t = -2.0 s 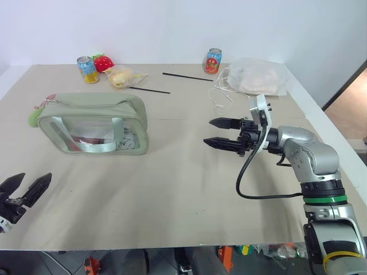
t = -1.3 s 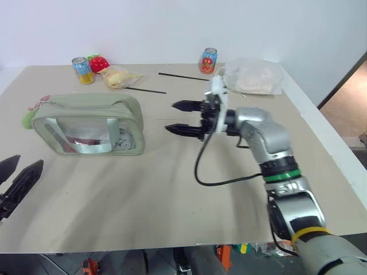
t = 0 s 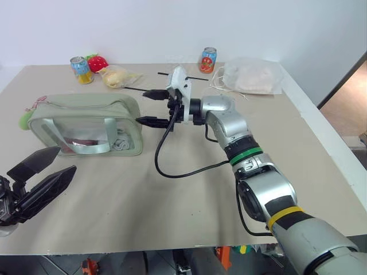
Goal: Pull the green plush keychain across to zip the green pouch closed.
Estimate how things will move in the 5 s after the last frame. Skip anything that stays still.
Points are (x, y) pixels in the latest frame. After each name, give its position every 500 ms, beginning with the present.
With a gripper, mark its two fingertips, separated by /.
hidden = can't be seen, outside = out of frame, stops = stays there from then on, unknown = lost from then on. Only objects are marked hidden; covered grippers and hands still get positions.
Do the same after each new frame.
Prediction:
green zip pouch with clear window: (88, 124) (88, 124) (96, 127) (143, 135) (159, 143) (157, 144) (157, 144) (157, 144) (157, 144) (159, 143) (160, 143)
green plush keychain: (28, 119) (28, 119) (37, 121) (87, 130) (103, 132) (102, 132) (102, 132) (107, 124) (123, 99) (127, 104) (134, 111)
left gripper: (60, 147)/(76, 166) (60, 148)/(77, 166) (54, 147)/(71, 164) (38, 143)/(51, 155) (45, 144)/(45, 148) (85, 129)/(88, 143) (91, 127)/(97, 144) (104, 126)/(106, 130) (115, 99)/(118, 102) (118, 105)/(120, 107) (123, 107)/(124, 109)
right gripper: (142, 95)/(135, 119) (124, 109)/(118, 131) (133, 123)/(131, 127) (184, 135)/(181, 138) (199, 147)/(197, 151) (196, 151)/(194, 154) (196, 151)/(194, 154) (196, 150)/(193, 153) (197, 148)/(195, 151) (199, 147)/(197, 150) (200, 147)/(197, 150)

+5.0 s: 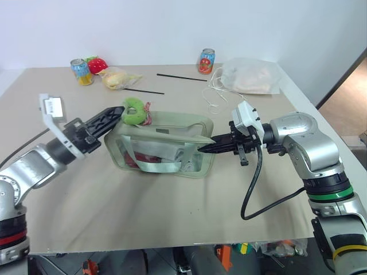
green zip pouch with clear window: (160, 143) (160, 143) (160, 143) (161, 142) (162, 144) (165, 145) (169, 145) (170, 146) (169, 146) (171, 145) (177, 145)
green plush keychain: (134, 111) (134, 110) (134, 110) (135, 109) (134, 110) (137, 113) (142, 115) (143, 118) (142, 115) (153, 106) (204, 108)
left gripper: (123, 107)/(124, 109) (86, 136)/(97, 144) (100, 138)/(112, 149) (114, 140)/(118, 144) (116, 142)/(119, 144) (119, 144)/(122, 146) (124, 146)/(127, 148) (125, 149)/(127, 151) (125, 149)/(128, 151) (128, 149)/(131, 151) (135, 150)/(138, 152)
right gripper: (200, 147)/(197, 150) (200, 146)/(198, 149) (200, 146)/(198, 149) (202, 145)/(199, 148) (207, 132)/(207, 148) (189, 115)/(193, 145) (146, 104)/(155, 141) (134, 107)/(142, 140) (143, 115)/(144, 126) (155, 107)/(154, 115) (205, 107)/(204, 113)

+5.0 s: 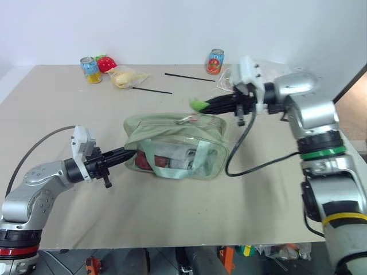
green zip pouch with clear window: (176, 145) (190, 151) (183, 146) (175, 133) (167, 125) (169, 132) (169, 136) (168, 138) (169, 139) (168, 141) (167, 143)
green plush keychain: (200, 106) (261, 144) (243, 104) (235, 82) (236, 102) (227, 131) (228, 140) (233, 127) (240, 127) (249, 120) (231, 150)
left gripper: (134, 150)/(137, 151) (150, 156)/(153, 158) (141, 154)/(144, 156) (132, 137)/(135, 138) (124, 122)/(126, 124) (124, 125)/(127, 126) (125, 131)/(127, 133) (123, 139)/(126, 140) (124, 139)/(127, 141) (121, 139)/(124, 140) (120, 139)/(123, 141)
right gripper: (201, 104)/(200, 111) (264, 142)/(264, 145) (244, 102)/(243, 106) (236, 81)/(234, 86) (236, 101)/(235, 106) (227, 131)/(225, 135) (227, 138)/(225, 142) (236, 125)/(235, 129) (242, 126)/(240, 129) (251, 118)/(249, 122) (233, 148)/(231, 152)

